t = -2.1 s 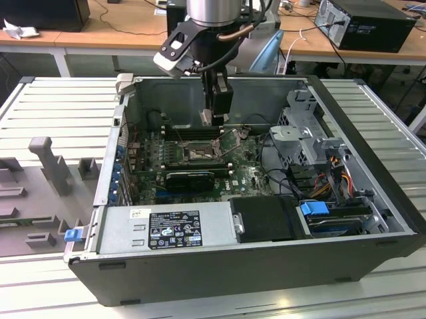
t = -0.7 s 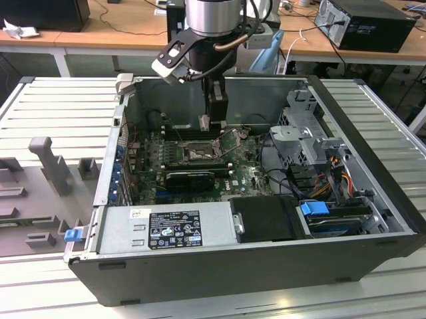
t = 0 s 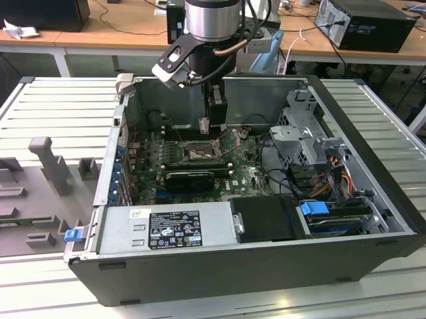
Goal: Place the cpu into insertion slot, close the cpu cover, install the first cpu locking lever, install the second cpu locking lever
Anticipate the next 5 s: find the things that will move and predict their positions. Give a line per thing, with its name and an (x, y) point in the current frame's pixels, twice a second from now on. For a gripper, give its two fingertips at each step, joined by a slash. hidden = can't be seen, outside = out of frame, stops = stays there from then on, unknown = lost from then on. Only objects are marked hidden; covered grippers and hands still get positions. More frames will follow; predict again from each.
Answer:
silver CPU chip: (212, 126) (212, 128) (212, 130) (211, 134) (210, 136) (210, 138) (210, 139) (207, 140) (205, 142) (204, 144) (202, 147)
gripper: (214, 134)/(211, 120) (214, 136)/(211, 121) (214, 138)/(211, 124) (213, 141)/(210, 126) (213, 146)/(210, 131) (212, 148)/(210, 133) (211, 148)/(209, 133) (208, 149)/(206, 134) (206, 151)/(204, 136) (205, 152)/(203, 138) (203, 155)/(202, 141)

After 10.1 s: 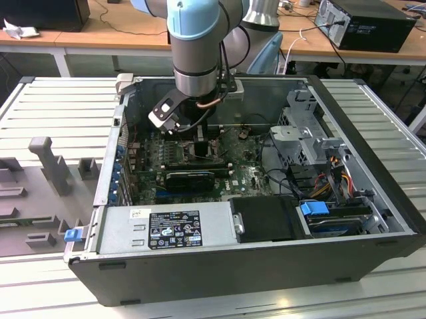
gripper: (201, 159)/(199, 143) (201, 159)/(199, 143) (201, 156)/(199, 140) (201, 151)/(200, 143) (200, 146)/(200, 146) (201, 145)/(201, 144) (201, 144)/(201, 144) (205, 144)/(205, 144) (206, 143)/(206, 143) stops

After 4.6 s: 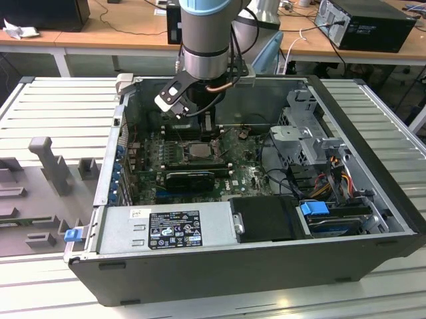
gripper: (206, 141)/(206, 141) (206, 140)/(206, 140) (206, 140)/(206, 139) (206, 139)/(206, 139) (206, 138)/(206, 138) (206, 137)/(206, 137) (206, 136)/(206, 136) (206, 136)/(206, 135) stops

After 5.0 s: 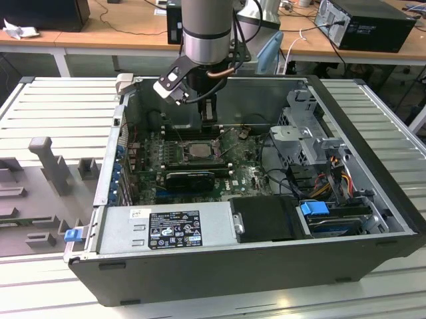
gripper: (206, 132)/(206, 132) (206, 132)/(206, 132) (206, 131)/(206, 131) (207, 128)/(207, 128) (210, 128)/(210, 128) (214, 128)/(214, 127) (217, 127)/(217, 127) (220, 127)/(220, 127) (222, 127)/(222, 127) (227, 128)/(227, 128) (231, 128)/(231, 128)

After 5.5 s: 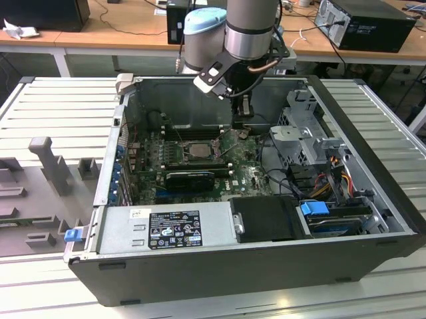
gripper: (237, 128)/(237, 128) (240, 129)/(240, 128) (245, 130)/(245, 129) (246, 135)/(246, 134) (244, 136)/(244, 135) (243, 136)/(243, 135) (241, 136)/(241, 136) stops

